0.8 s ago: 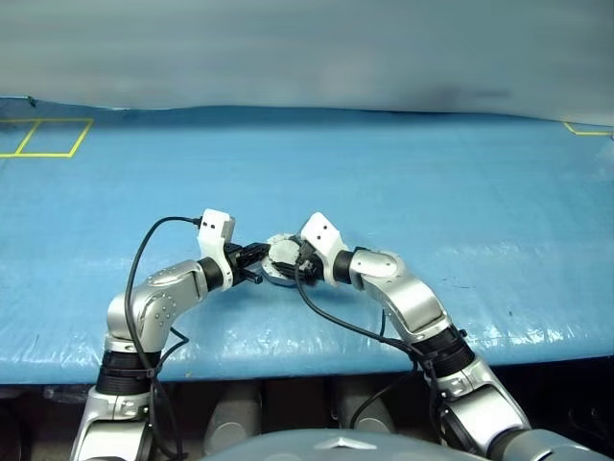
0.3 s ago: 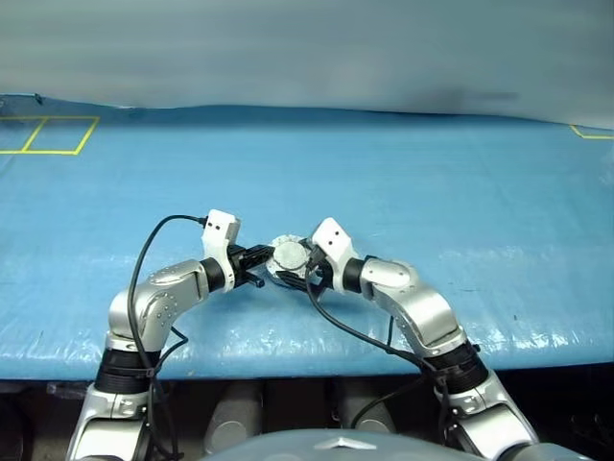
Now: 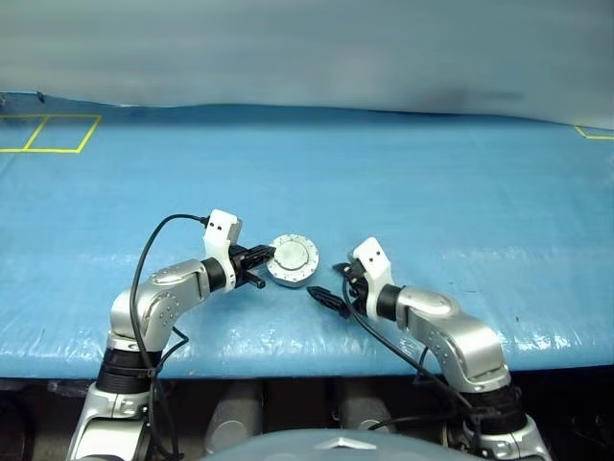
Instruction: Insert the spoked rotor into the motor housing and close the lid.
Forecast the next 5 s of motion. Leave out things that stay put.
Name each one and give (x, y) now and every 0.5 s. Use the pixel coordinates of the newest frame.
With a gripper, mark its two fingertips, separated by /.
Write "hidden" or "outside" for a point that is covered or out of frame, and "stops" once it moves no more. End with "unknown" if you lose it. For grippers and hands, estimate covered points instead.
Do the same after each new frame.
round silver motor housing with lid: (293, 260) (294, 261) (294, 262) (294, 262) (288, 261) (289, 248) (291, 230) (293, 213) (274, 222) (253, 235) (254, 236)
left gripper: (276, 250)/(271, 262) (278, 250)/(272, 263) (278, 250)/(272, 263) (277, 250)/(272, 263) (273, 250)/(268, 263) (264, 244)/(259, 260) (254, 237)/(249, 256) (244, 230)/(240, 253) (251, 226)/(250, 251) (257, 223)/(258, 250) (250, 226)/(252, 245)
right gripper: (307, 288)/(332, 267) (303, 272)/(312, 284) (302, 261)/(309, 279) (302, 260)/(308, 275) (301, 264)/(306, 275) (302, 253)/(306, 264) (303, 238)/(308, 250) (305, 223)/(309, 235) (289, 231)/(293, 244) (270, 244)/(274, 256) (270, 239)/(276, 255)

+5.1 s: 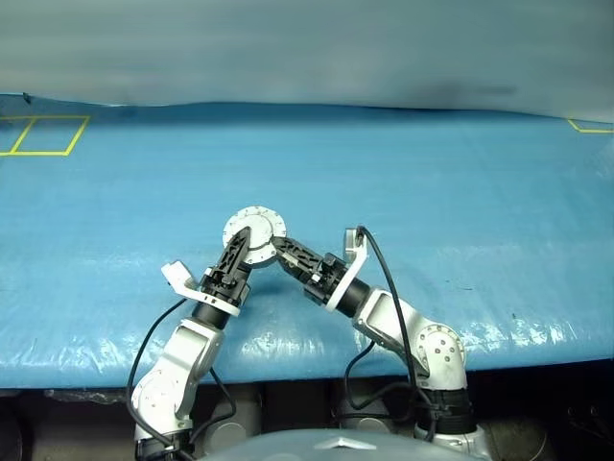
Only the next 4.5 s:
round silver motor housing with lid: (254, 236) (254, 221) (234, 194) (231, 184) (222, 187) (221, 191) (225, 190) stops
left gripper: (249, 227)/(251, 245) (250, 212)/(251, 231) (230, 183)/(232, 201) (229, 172)/(230, 190) (221, 171)/(222, 193) (221, 202)/(207, 217) (232, 243)/(196, 239) (236, 257)/(195, 248) (232, 255)/(190, 246) (231, 252)/(189, 243)
right gripper: (271, 238)/(276, 255) (289, 265)/(299, 282) (306, 276)/(335, 266) (309, 283)/(343, 267) (307, 286)/(341, 269) (309, 279)/(343, 262) (316, 267)/(351, 251) stops

